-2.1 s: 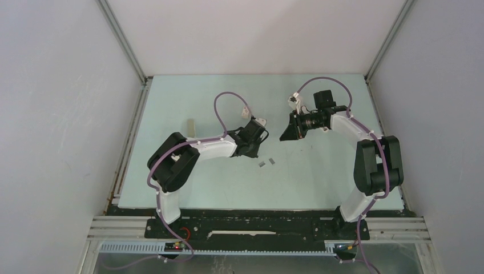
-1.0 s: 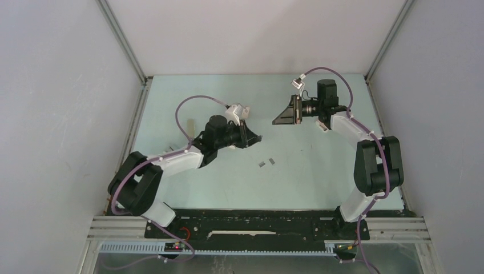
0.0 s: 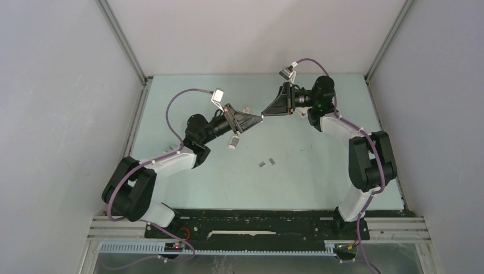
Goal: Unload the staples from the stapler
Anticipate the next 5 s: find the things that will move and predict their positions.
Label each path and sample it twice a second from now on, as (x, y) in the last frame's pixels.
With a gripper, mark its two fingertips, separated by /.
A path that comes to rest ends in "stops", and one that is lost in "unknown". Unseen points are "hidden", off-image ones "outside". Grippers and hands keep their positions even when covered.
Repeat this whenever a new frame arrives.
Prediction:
small metal staple strip: (262, 119) (262, 119) (262, 119) (262, 118) (262, 123) (263, 129) (262, 134) (261, 138) (257, 140) (254, 141) (244, 138)
robot's left gripper: (261, 117)/(261, 118) (261, 117)/(261, 117) (261, 117)/(261, 117) (259, 119)/(261, 120) (242, 121)/(247, 123) (213, 127)/(227, 128) (204, 137)/(220, 133) (203, 138)/(218, 133) (203, 139)/(218, 134) (202, 141)/(217, 135) (197, 144)/(212, 137)
robot's right gripper: (262, 113)/(261, 113) (261, 113)/(260, 114) (260, 114)/(260, 114) (260, 113)/(260, 113) (260, 115)/(260, 115) (262, 123)/(262, 123) (260, 130)/(260, 130) (259, 134)/(259, 133) (255, 136)/(255, 135) (251, 138)/(252, 138) (241, 135)/(242, 134)

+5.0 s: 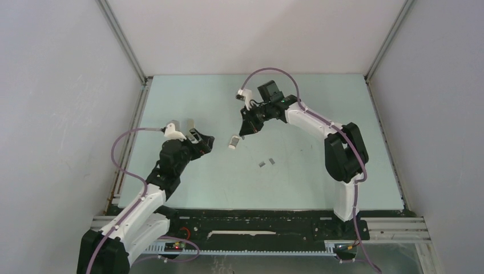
small metal staple strip: (243, 138) (240, 137) (251, 136) (260, 136) (261, 136) (261, 135) (257, 138) (257, 139) (256, 141) (253, 145) (247, 144)
small white staple box tray: (234, 142) (234, 142) (234, 142) (234, 142) (234, 142) (237, 143) (242, 144) stops
robot's left gripper: (196, 144)/(212, 137) (202, 147)/(211, 143) (223, 132)/(224, 131) (227, 137)/(228, 137) (228, 142)/(229, 141) (232, 140)/(233, 140) (237, 143)/(237, 143) (242, 139)/(243, 139) (238, 135)/(240, 135) (206, 120)/(217, 119) (179, 145)/(199, 138)
robot's right gripper: (240, 134)/(241, 134) (236, 134)/(237, 133) (251, 131)/(251, 130) (259, 132)/(260, 131) (259, 132)/(259, 131) (258, 132)/(259, 131) (254, 135)/(255, 134) (255, 135)/(256, 134) (253, 138)/(254, 137) (250, 142)/(251, 141) (244, 141)/(245, 140)

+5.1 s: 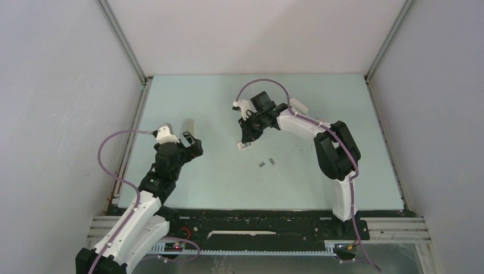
robot's left gripper: (180, 148)/(198, 140) (181, 149)/(199, 141) (181, 149)/(199, 141) (181, 149)/(199, 141) (181, 149)/(199, 141) (181, 149)/(199, 141) (180, 148)/(198, 140) (180, 148)/(198, 140) (182, 148)/(199, 140) (183, 146)/(200, 138) (199, 145)/(215, 141)
robot's right gripper: (243, 142)/(244, 141) (243, 141)/(244, 140) (242, 140)/(243, 139) (241, 140)/(242, 140) (242, 142)/(243, 142) (243, 144)/(245, 142) (244, 139)/(246, 137) (244, 139)/(245, 139) (245, 143)/(246, 143) (247, 143)/(247, 143) (253, 137)/(254, 135)

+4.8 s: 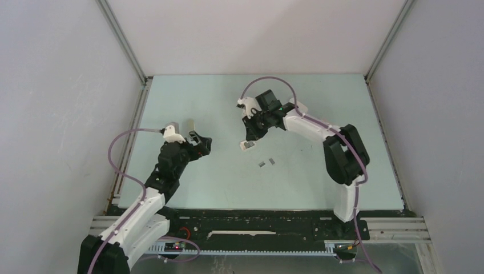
robot's left gripper: (193, 144)/(210, 138) (212, 141)/(226, 137) (236, 133)/(239, 132) (239, 137)/(242, 136) (242, 139)/(244, 138) (246, 142)/(246, 142) (243, 141)/(244, 140) (241, 140)/(241, 140) (249, 143)/(249, 143) (240, 136)/(243, 135) (233, 128)/(236, 127)
robot's right gripper: (248, 139)/(249, 138) (264, 145)/(265, 143) (264, 150)/(264, 150) (257, 154)/(257, 154) (252, 151)/(252, 151) (251, 150)/(251, 150) (253, 150)/(253, 150) (255, 149)/(255, 149) (252, 152)/(252, 152) (255, 151)/(256, 150) (249, 141)/(250, 140)

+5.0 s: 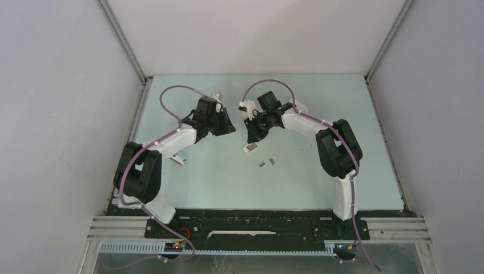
robot's left gripper: (231, 130)/(235, 129) (226, 138)/(229, 137) stops

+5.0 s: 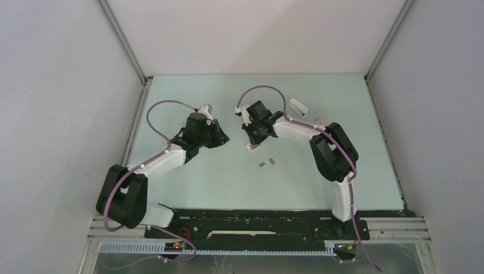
robot's left gripper: (224, 139)/(228, 138) (224, 139)/(228, 138) (224, 138)/(228, 138) (218, 132)/(222, 131) (199, 136)/(215, 132) (221, 149)/(236, 149) (245, 152)/(259, 155) (254, 159)/(265, 163) (259, 161)/(267, 164) stops
robot's right gripper: (252, 143)/(253, 142) (253, 145)/(254, 145) (253, 146)/(255, 144) (253, 137)/(255, 135) (276, 144)/(277, 142) (283, 148)/(285, 146) (285, 147)/(287, 145) (287, 146)/(289, 144) stops

